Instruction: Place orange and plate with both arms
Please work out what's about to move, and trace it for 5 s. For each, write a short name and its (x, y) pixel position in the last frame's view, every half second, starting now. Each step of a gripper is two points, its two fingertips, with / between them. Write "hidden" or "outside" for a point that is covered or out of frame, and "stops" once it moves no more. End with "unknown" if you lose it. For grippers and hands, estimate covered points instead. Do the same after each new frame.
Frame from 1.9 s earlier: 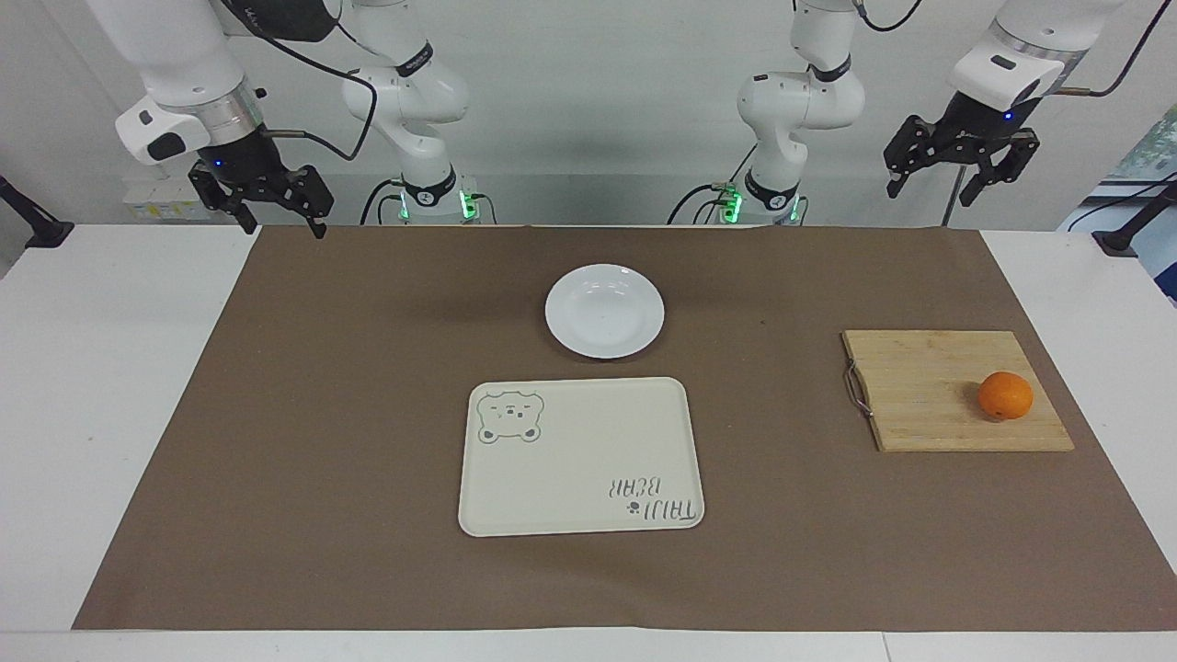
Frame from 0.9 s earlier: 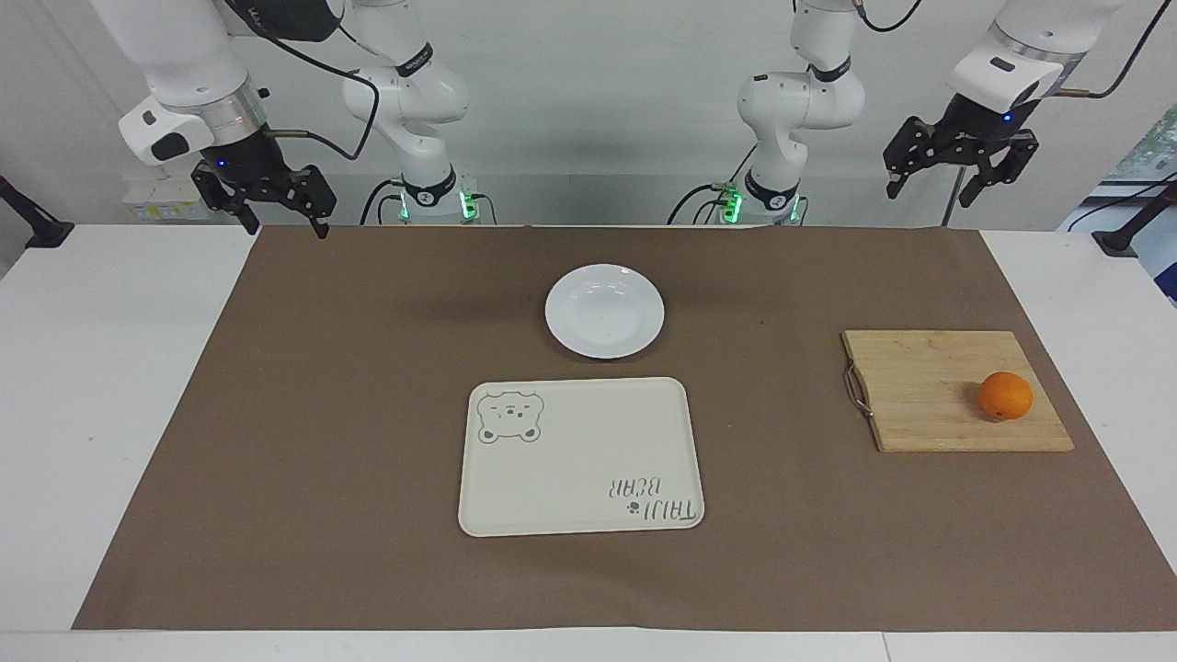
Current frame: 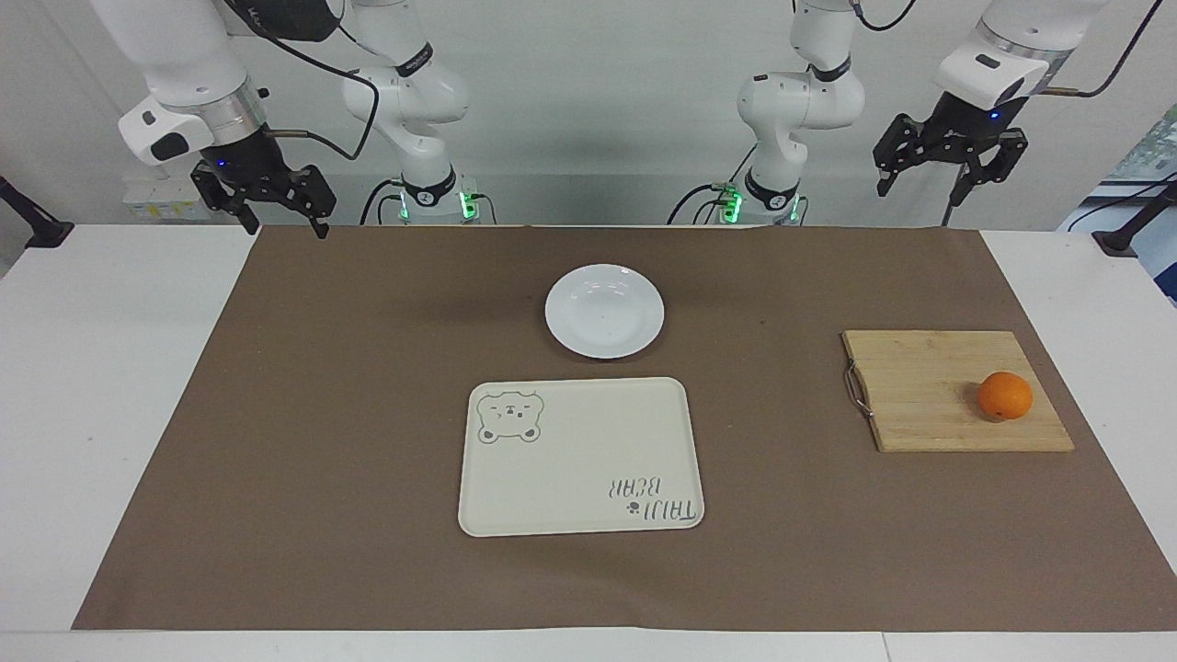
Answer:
orange: (1004, 395) (1004, 395) (1004, 395) (1004, 395) (1004, 395) (1004, 395) (1002, 396) (1000, 397) (1002, 399) (990, 392) (878, 350)
robot's left gripper: (886, 192)/(954, 200) (885, 192)/(953, 200) (896, 193)/(963, 200) (957, 244)/(1025, 254) (1006, 333)/(1069, 348) (994, 365)/(1050, 382) (976, 378)/(1031, 396) (976, 386)/(1032, 405) (982, 396)/(1029, 411) (968, 390)/(1016, 408) (846, 348)/(892, 366)

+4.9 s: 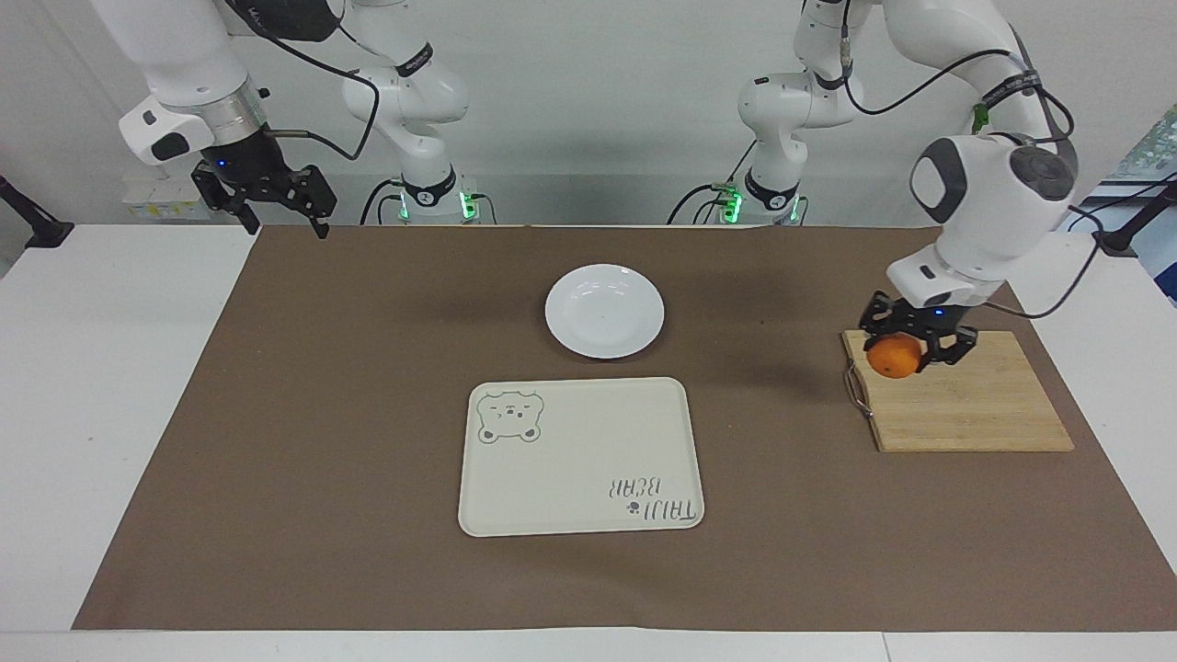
orange: (894, 353) (744, 326) (641, 308) (612, 304) stops
robot's left gripper: (868, 350)/(914, 369) (675, 320)/(718, 331) (599, 300)/(636, 311) (589, 305)/(625, 317) (583, 302)/(627, 316) (614, 313)/(664, 324) (720, 327)/(781, 336) (842, 268)/(911, 279) (896, 187)/(967, 200) (916, 173)/(985, 184) (919, 177)/(989, 187)
robot's right gripper: (257, 229)/(322, 233) (257, 229)/(322, 233) (257, 229)/(322, 233) (259, 232)/(325, 232) (305, 246)/(365, 239) (378, 273)/(424, 256) (446, 298)/(480, 275) (496, 309)/(522, 285) (523, 326)/(543, 301) (547, 327)/(567, 304) (557, 325)/(568, 312)

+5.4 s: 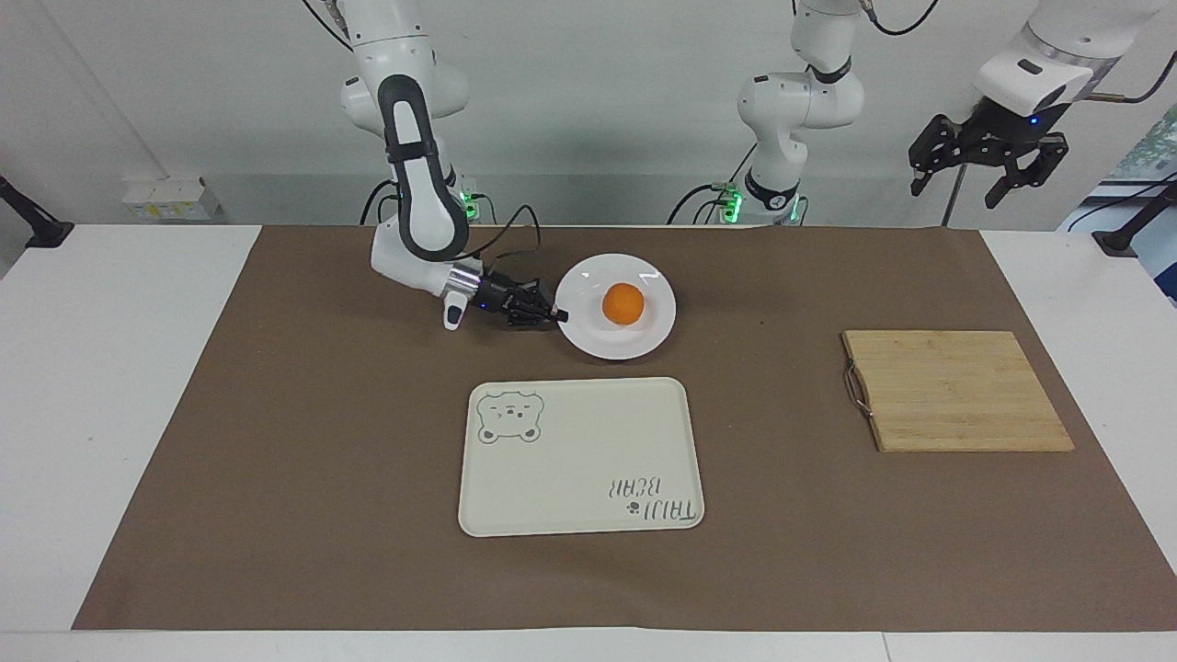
orange: (623, 303) (625, 327) (623, 333) (599, 355) (544, 410) (561, 456) (556, 474) (582, 447) (600, 422) (582, 416) (562, 414)
white plate: (614, 305) (618, 309) (618, 314) (602, 335) (570, 391) (558, 432) (560, 450) (570, 448) stops
robot's right gripper: (565, 319)/(566, 318) (568, 321)/(569, 320) (563, 330)/(564, 329) (534, 364)/(535, 362) (501, 410)/(502, 409) (493, 446)/(494, 446) (507, 452)/(508, 451) (522, 449)/(523, 448) (514, 451)/(518, 448) (477, 470)/(506, 451) (445, 463)/(493, 451)

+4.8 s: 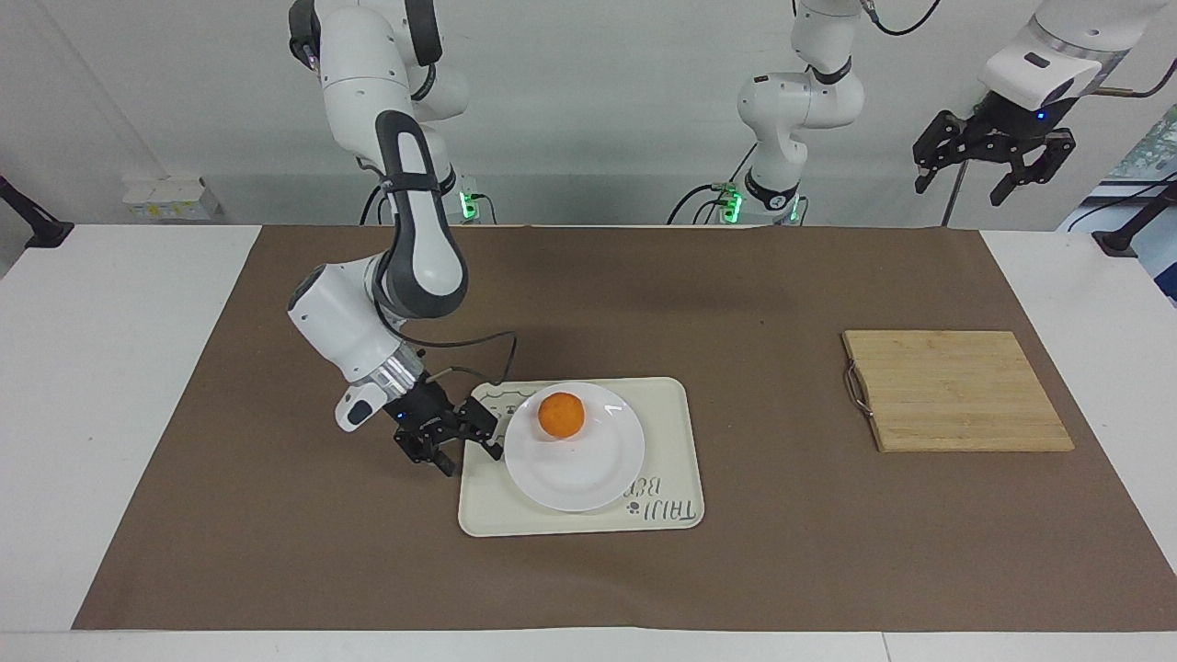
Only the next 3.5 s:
orange: (561, 416) (569, 414) (584, 415) stops
robot's right gripper: (454, 471)/(497, 456) (414, 437)/(469, 431) (349, 357)/(411, 356) (294, 253)/(356, 255) (278, 226)/(340, 229) (271, 211)/(334, 214) (264, 203)/(326, 207) (266, 202)/(328, 207)

